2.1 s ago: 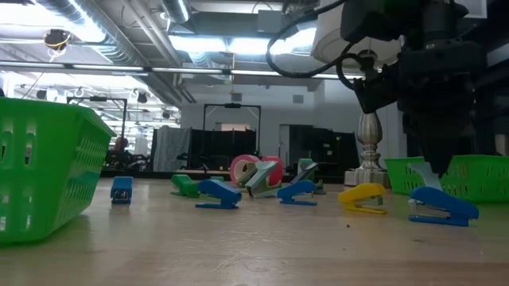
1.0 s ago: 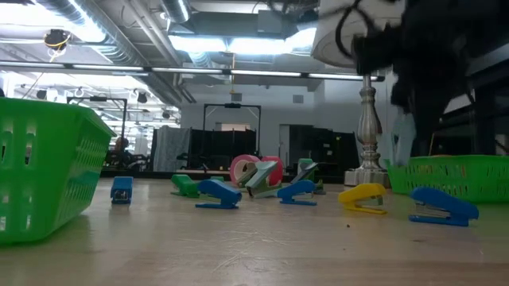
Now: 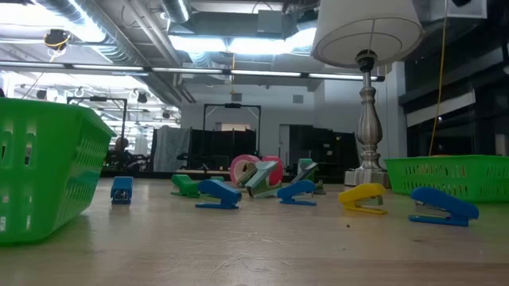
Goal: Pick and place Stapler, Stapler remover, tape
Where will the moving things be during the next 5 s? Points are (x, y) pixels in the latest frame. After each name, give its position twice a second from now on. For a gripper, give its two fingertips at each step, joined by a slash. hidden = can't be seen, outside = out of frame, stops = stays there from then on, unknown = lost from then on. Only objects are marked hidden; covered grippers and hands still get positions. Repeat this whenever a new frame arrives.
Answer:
robot's right gripper: outside outside outside outside outside outside outside (357, 39)/(366, 61) (277, 22)/(280, 40) (286, 106)/(292, 111) (299, 155)/(313, 165)

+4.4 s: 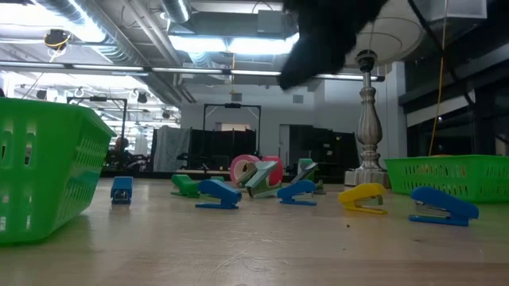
dark green staple remover: (309, 179) (308, 177) (307, 176) (306, 175) (306, 157) (317, 99) (436, 70) hidden hidden hidden hidden
robot's right gripper: (279, 86)/(283, 93) (296, 149)/(309, 158) (302, 165)/(317, 174) (310, 169)/(312, 171) (306, 161)/(306, 161) (332, 92)/(332, 92) (471, 50)/(471, 50) outside outside outside outside

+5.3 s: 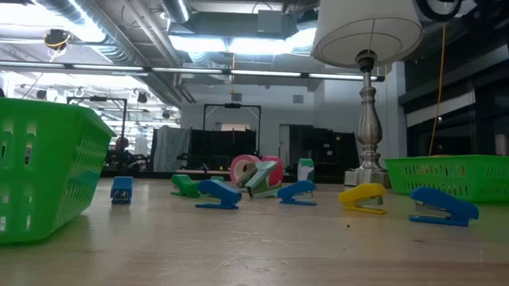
robot's right gripper: outside outside (394, 106)/(402, 106) (338, 93)/(349, 94) (320, 103)/(332, 106) (318, 106)/(328, 106) (296, 101)/(306, 105) (292, 132)/(303, 136) (298, 133)/(309, 136) (297, 132)/(308, 136) (294, 138)/(321, 145)

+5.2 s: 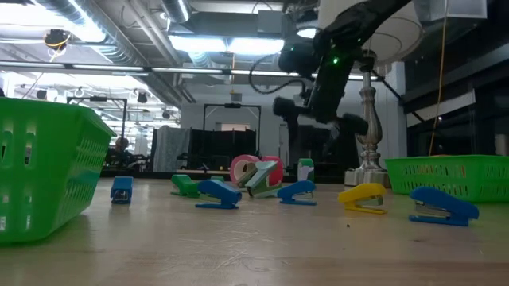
green tape roll: (306, 172) (306, 172) (306, 172) (311, 169) (316, 133) (328, 112) (340, 91) (364, 82) (411, 90) (463, 104) (477, 132)
robot's right gripper: (290, 152)/(322, 159) (291, 170)/(323, 176) (298, 171)/(313, 173) (305, 164)/(316, 166) (309, 126)/(319, 126) (315, 100)/(327, 100) (334, 85)/(349, 85) (352, 73)/(371, 73) (401, 79)/(423, 78) (453, 96)/(477, 94) (467, 123)/(489, 123)

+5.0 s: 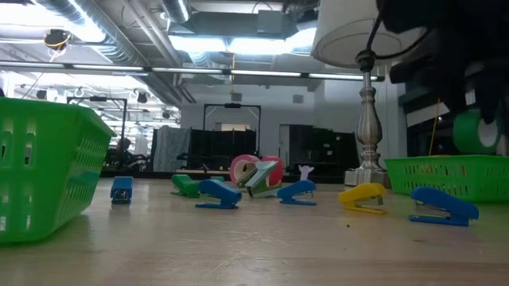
green tape roll: (477, 132) (454, 164) hidden hidden hidden hidden hidden hidden hidden hidden hidden
pink tape roll: (246, 171) (246, 171) (246, 171) (246, 171) (246, 171) (246, 171) (246, 171) (246, 171) (246, 171) (230, 175) (223, 178)
robot's right gripper: (467, 123)/(489, 123) (453, 144)/(477, 145) (438, 129)/(475, 128) (388, 113)/(437, 112) (343, 110)/(386, 115) (303, 106)/(340, 117) (274, 118)/(306, 126) (255, 141)/(285, 146) (254, 158)/(283, 162) (263, 171)/(293, 174) (261, 169)/(288, 175)

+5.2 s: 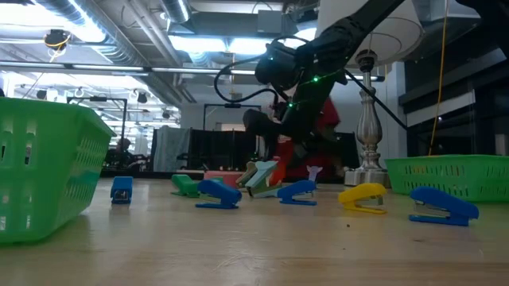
red tape roll: (276, 171) (277, 171) (286, 139) (293, 106) (319, 90) (361, 78) (403, 74) (444, 86) (460, 97) (463, 99) (464, 113)
robot's right gripper: (265, 170)/(284, 174) (271, 171)/(282, 175) (283, 137)/(294, 139) (283, 101)/(296, 104) (312, 90)/(328, 90) (345, 74)/(363, 74) (395, 72)/(415, 72) (441, 86)/(463, 84) (459, 98)/(478, 95) (462, 99)/(472, 96) (467, 114)/(471, 109)

